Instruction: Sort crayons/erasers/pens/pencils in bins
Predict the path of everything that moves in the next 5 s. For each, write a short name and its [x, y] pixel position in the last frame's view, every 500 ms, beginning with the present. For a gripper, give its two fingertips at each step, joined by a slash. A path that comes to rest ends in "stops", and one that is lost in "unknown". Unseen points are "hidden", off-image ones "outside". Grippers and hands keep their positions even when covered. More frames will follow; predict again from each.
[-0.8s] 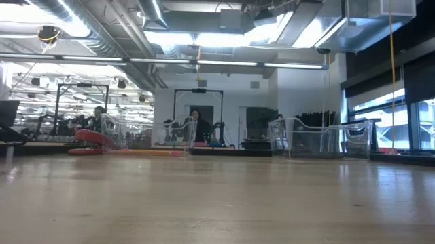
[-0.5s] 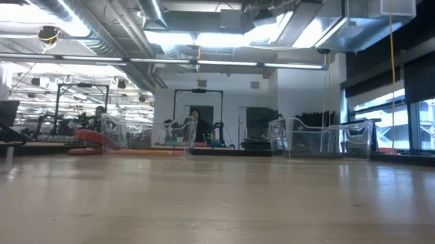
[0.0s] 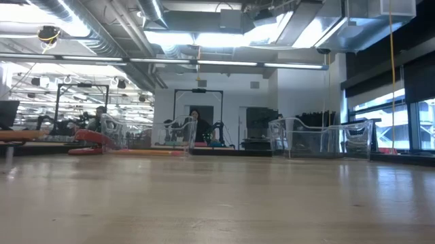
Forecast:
orange pencil: [15, 136] [61, 96] [107, 56] [141, 45] [148, 80] [149, 113] [151, 132] [153, 145] [154, 150] stops
robot's left gripper: outside outside [84, 25]/[85, 25] [110, 49]/[110, 49] [120, 81]/[120, 81] [118, 112]/[119, 112] [126, 121]/[126, 122] [127, 121]/[127, 122] [130, 106]/[130, 106] [119, 30]/[119, 30] [103, 14]/[103, 14]
robot's right gripper: outside outside outside outside outside [213, 5]/[215, 9] [214, 7]/[216, 11] [214, 7]/[216, 11] [246, 4]/[246, 5] outside outside

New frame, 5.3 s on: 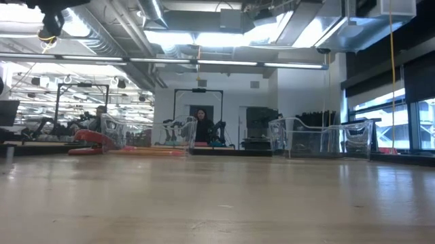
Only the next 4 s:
robot's left gripper: outside [95, 7]/[95, 7] [110, 24]/[110, 24] [114, 50]/[114, 50] [114, 58]/[114, 57] stops
robot's right gripper: outside outside [359, 1]/[358, 1] [354, 20]/[354, 20] [344, 59]/[344, 59] stops

